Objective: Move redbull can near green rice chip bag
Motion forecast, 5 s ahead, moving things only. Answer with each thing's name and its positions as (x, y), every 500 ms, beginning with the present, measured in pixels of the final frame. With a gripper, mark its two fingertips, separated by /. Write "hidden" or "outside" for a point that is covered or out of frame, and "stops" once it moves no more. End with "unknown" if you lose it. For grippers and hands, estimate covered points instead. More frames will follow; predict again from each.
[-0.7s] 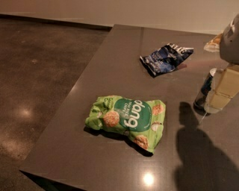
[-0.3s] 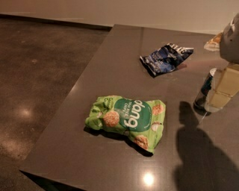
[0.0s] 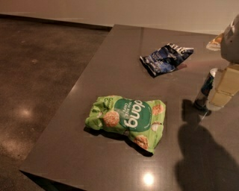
Red Bull can: (208, 89) (208, 89) (208, 89) (208, 89) (208, 88) (206, 87) (199, 86) (187, 85) (171, 86) (159, 87) (157, 87)
robot gripper: (208, 48)/(210, 109) (207, 51)/(211, 107) (208, 53)/(212, 106) (214, 54)/(219, 103) (215, 62)/(219, 96) (213, 71)/(215, 90) (205, 71)/(207, 88) (193, 70)/(196, 87) (176, 71)/(180, 87) (163, 71)/(168, 88) (160, 70)/(165, 88)

